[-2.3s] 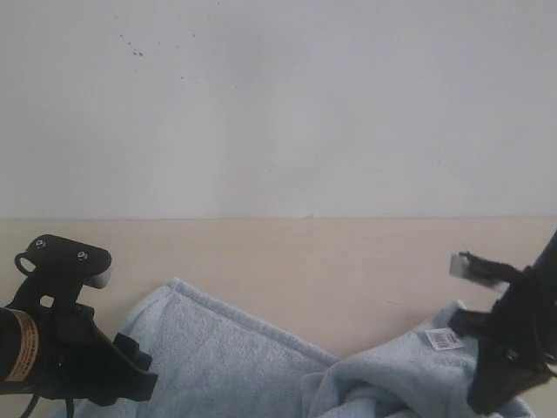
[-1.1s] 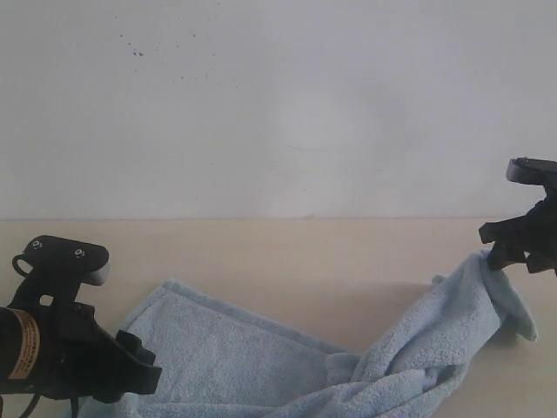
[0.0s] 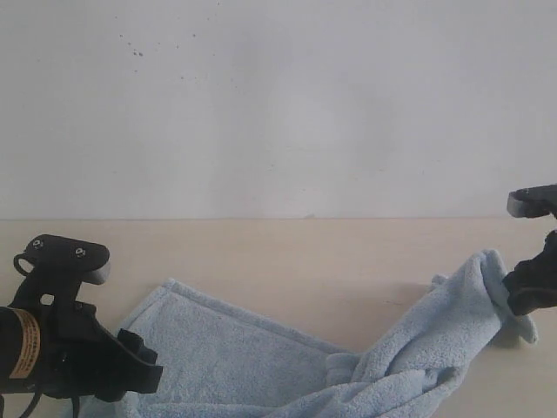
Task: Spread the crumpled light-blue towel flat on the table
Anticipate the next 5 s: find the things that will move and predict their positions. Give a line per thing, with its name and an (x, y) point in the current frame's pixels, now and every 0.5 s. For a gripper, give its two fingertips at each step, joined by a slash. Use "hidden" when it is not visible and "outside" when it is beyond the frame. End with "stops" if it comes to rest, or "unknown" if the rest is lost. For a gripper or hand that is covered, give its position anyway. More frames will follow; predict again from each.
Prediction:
light-blue towel: (303, 362) (302, 362) (301, 362) (314, 351) (320, 348) (320, 348) (320, 348) (312, 335) (293, 302) (273, 270) (252, 224)
robot's left gripper: (109, 350)/(154, 364) (109, 350)/(154, 364) (95, 348)/(139, 367) outside outside outside outside outside outside (40, 237)/(45, 238) outside
robot's right gripper: (509, 310)/(546, 301) (494, 344)/(529, 337) (508, 353)/(509, 353) (439, 191)/(440, 192) (468, 235)/(470, 236) (466, 230)/(467, 231) (462, 224)/(463, 225) (462, 224)/(463, 225) (462, 224)/(463, 225) (472, 189)/(473, 190) (530, 58)/(532, 58)

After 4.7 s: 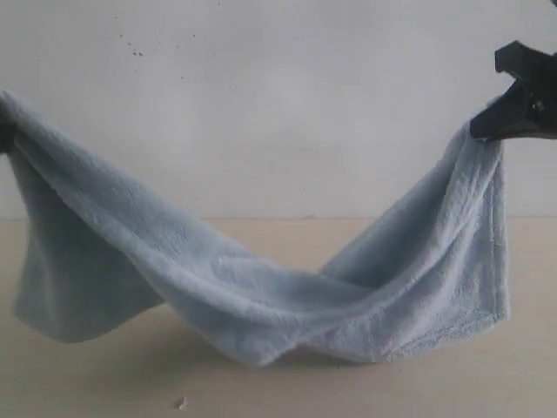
light-blue towel: (265, 257) (253, 233) (271, 308) (269, 304) (275, 307) (281, 310) (287, 332) (291, 350) stops
robot's left gripper: outside outside outside (71, 152)/(76, 154) (37, 99)/(42, 100) (16, 234)/(21, 234) outside outside (26, 264)/(92, 272) (61, 275)/(65, 276) (61, 275)/(65, 276)
robot's right gripper: (469, 131)/(470, 132) outside outside (541, 180)/(543, 181) (546, 85)/(548, 85) (553, 223)/(555, 223) outside (543, 385)/outside (496, 263)/(518, 270) outside outside

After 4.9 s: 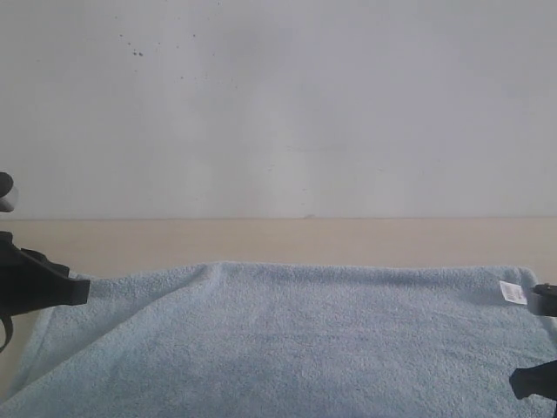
robot's left gripper: (61, 275)/(65, 276) (61, 275)/(65, 276) (61, 275)/(65, 276) (62, 273)/(66, 274) (62, 273)/(66, 274) (66, 282)/(69, 283) (76, 305)/(79, 306) (69, 386)/(72, 388) outside outside outside
robot's right gripper: outside outside (554, 399)/(555, 400) (548, 410)/(549, 410) outside outside outside outside outside outside outside

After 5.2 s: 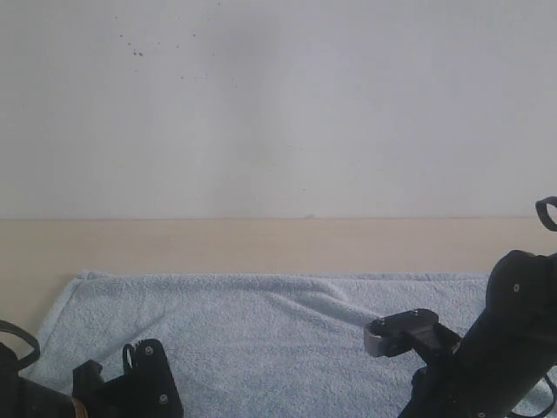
robot's right gripper: outside outside outside outside outside outside outside (511, 411)/(511, 411) (481, 352)/(481, 352) (459, 363)/(460, 363) (449, 367)/(449, 367)

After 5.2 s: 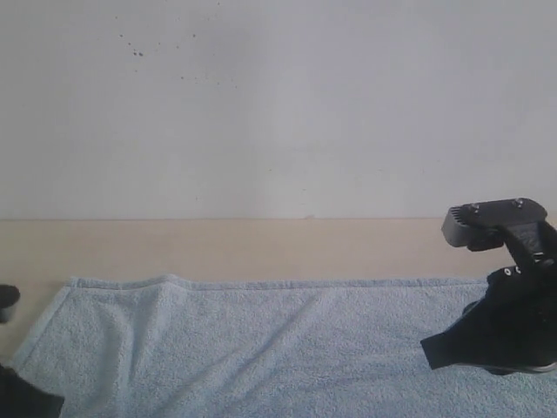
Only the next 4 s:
robot's left gripper: (14, 400)/(18, 400) outside outside outside outside outside outside outside outside
robot's right gripper: (449, 353)/(449, 353) outside outside outside outside stops

